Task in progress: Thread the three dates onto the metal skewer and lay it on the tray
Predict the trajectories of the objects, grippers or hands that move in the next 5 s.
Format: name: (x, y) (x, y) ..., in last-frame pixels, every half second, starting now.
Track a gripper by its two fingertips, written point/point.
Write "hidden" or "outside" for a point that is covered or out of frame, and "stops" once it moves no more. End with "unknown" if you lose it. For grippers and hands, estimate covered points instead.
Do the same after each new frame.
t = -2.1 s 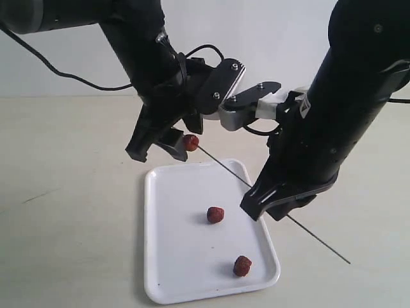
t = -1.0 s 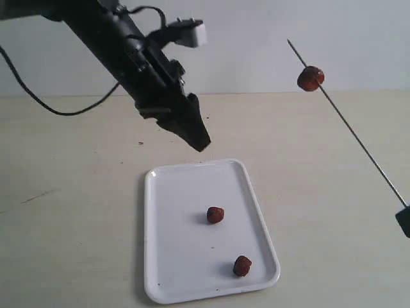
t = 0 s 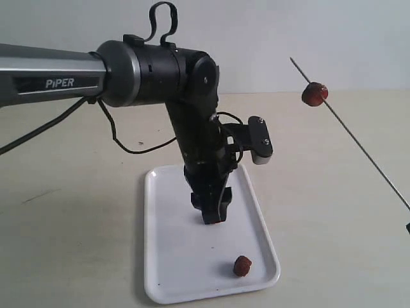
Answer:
red date: (315, 94) (316, 81) (317, 82) (317, 82) (319, 81) (319, 81) (319, 81) (337, 95) (330, 115) (299, 134) (275, 174)
red date: (215, 215) hidden (215, 215) (215, 215) hidden hidden hidden (215, 215) (204, 193) (184, 157) (185, 157)
thin metal skewer: (352, 137) (354, 124) (354, 125) (354, 125) (355, 123) (355, 123) (355, 123) (364, 122) (360, 143) (344, 177) (331, 221)
robot's left gripper: (219, 194)/(222, 222) (221, 193)/(222, 221) (215, 197)/(215, 225) (215, 198)/(214, 226) (219, 208)/(217, 236) (211, 210)/(209, 238) (213, 209)/(212, 232) (213, 211)/(212, 228) (208, 184)/(206, 200) (183, 142)/(179, 158) (189, 150)/(179, 166)
robot's right gripper: outside (409, 225)/outside outside outside outside outside outside outside outside outside outside

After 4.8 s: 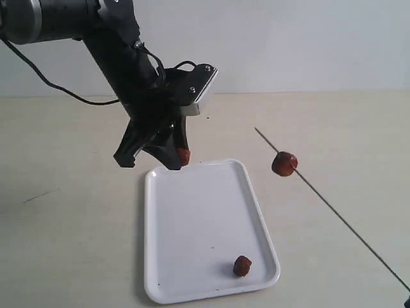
red date: (284, 164) (262, 190) (246, 203) (243, 194) (240, 187) (239, 188) (234, 191) (220, 176) (227, 176) (239, 177) (247, 179)
red date: (182, 157) (189, 158) (195, 160) (200, 163) (203, 164) (203, 164) (203, 164) (205, 163) (214, 165) (226, 168) (236, 168)
thin metal skewer: (337, 214) (321, 233) (310, 241) (306, 233) (304, 227) (304, 228) (303, 234) (298, 220) (298, 214) (298, 210) (298, 209)
robot's left gripper: (184, 154)/(175, 169) (199, 149)/(188, 166) (204, 160)/(190, 175) (209, 162)/(194, 178) (209, 162)/(194, 178) (209, 162)/(194, 178) (209, 162)/(194, 178) (213, 163)/(198, 179) (223, 167)/(208, 183) (236, 169)/(221, 186) (244, 169)/(230, 187)
robot's right gripper: outside outside (363, 285)/(363, 283) (361, 279)/(362, 277) (354, 268)/(354, 266) (356, 271)/(356, 269) (348, 274)/(349, 272) (320, 246)/(321, 244) (311, 230)/(312, 229) (308, 227)/(309, 226) (308, 227)/(309, 225)

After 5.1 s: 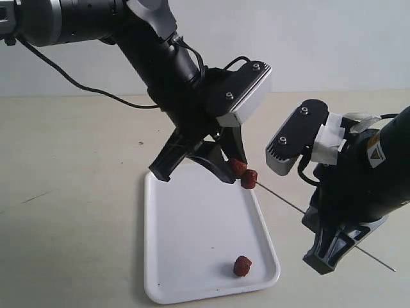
red date: (249, 179) (251, 182) (270, 176) (290, 170) (332, 150) (387, 127) (399, 130) stops
red date: (238, 167) (240, 168) (258, 163) (277, 159) (318, 138) (372, 113) (385, 116) (383, 116) stops
thin metal skewer: (298, 209) (299, 209) (310, 201) (322, 192) (345, 158) (375, 111) (382, 107) (379, 108) stops
robot's left gripper: (246, 169)/(232, 187) (248, 169)/(235, 187) (254, 161)/(231, 200) (217, 123)/(198, 163) (165, 101)/(178, 130) (203, 175)/(196, 210) (252, 231)/(228, 272) (257, 242)/(241, 281) (251, 249)/(235, 286) (249, 256)/(239, 277) (248, 256)/(239, 277)
robot's right gripper: (308, 227)/(309, 225) (309, 227)/(310, 226) (310, 228)/(311, 227) (323, 234)/(324, 233) (375, 209)/(376, 208) outside outside stops

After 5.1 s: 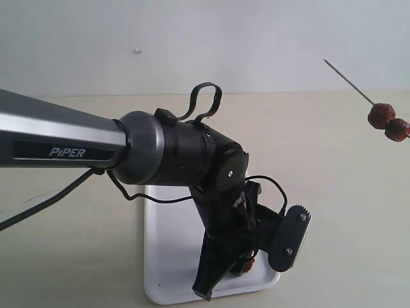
red date: (397, 130) (398, 131) (400, 139) (383, 156) (360, 178) (321, 212) (308, 222) (297, 226) (289, 219) (274, 204) (265, 193)
red date: (381, 116) (382, 118) (385, 125) (367, 142) (342, 164) (302, 198) (289, 209) (279, 214) (272, 208) (258, 194) (249, 184)
red date: (246, 263) (247, 259) (251, 239) (219, 193) (195, 153) (204, 145) (208, 157) (212, 165) (216, 164) (222, 164) (227, 163)
thin metal skewer: (378, 108) (378, 110) (381, 117) (369, 140) (353, 169) (325, 211) (316, 224) (310, 232) (310, 231) (308, 225) (307, 221)
robot's left gripper: (248, 256)/(239, 277) (248, 255)/(239, 276) (254, 233)/(244, 255) (249, 197)/(240, 219) (193, 140)/(187, 161) (207, 135)/(198, 157) (218, 144)/(208, 166) (218, 157)/(205, 179) (222, 157)/(210, 179) (233, 162)/(220, 184) (237, 157)/(224, 180)
robot's right gripper: outside outside outside outside outside (395, 283)/(396, 281) (383, 293)/(384, 291) (369, 286)/(370, 285) (358, 282)/(358, 281) (341, 274)/(342, 272) (322, 244)/(323, 243)

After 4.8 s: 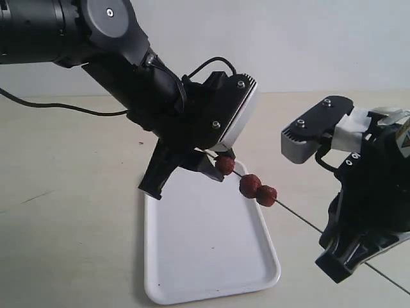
red date: (266, 196) (263, 189) (262, 188) (262, 189) (260, 189) (248, 184) (236, 178) (225, 180) (214, 192) (204, 200) (203, 200)
red date: (250, 186) (247, 180) (247, 178) (247, 181) (246, 181) (237, 175) (228, 169) (220, 170) (212, 183) (203, 194) (202, 193)
red date: (225, 164) (229, 162) (231, 163) (231, 164) (230, 164) (226, 159) (221, 153) (216, 155) (210, 169) (204, 178) (203, 178)
thin metal skewer: (307, 222) (307, 219) (307, 218) (307, 218) (303, 218) (279, 212) (255, 206) (235, 206) (221, 217) (207, 227) (204, 228)
robot's left gripper: (235, 160)/(222, 183) (241, 157)/(228, 181) (242, 157)/(230, 181) (242, 157)/(230, 181) (259, 138)/(239, 190) (244, 96)/(231, 154) (139, 90)/(139, 90) outside outside outside outside
robot's right gripper: (327, 250)/(328, 249) (321, 242)/(322, 241) (320, 240)/(321, 239) (320, 240)/(321, 239) (322, 242)/(322, 240) (335, 231)/(336, 230) (274, 222)/(275, 221) (228, 235)/(230, 234) (217, 242)/(218, 242) (202, 240)/(225, 239) (200, 239)/(228, 238)

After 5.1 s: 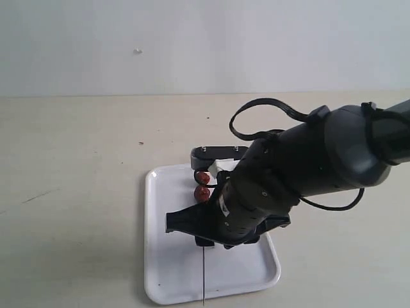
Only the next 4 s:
robot's right gripper: (200, 238)/(228, 237) (219, 212)/(240, 207) (279, 211)/(279, 211) (342, 232)/(342, 232) (344, 228)/(344, 228) stops

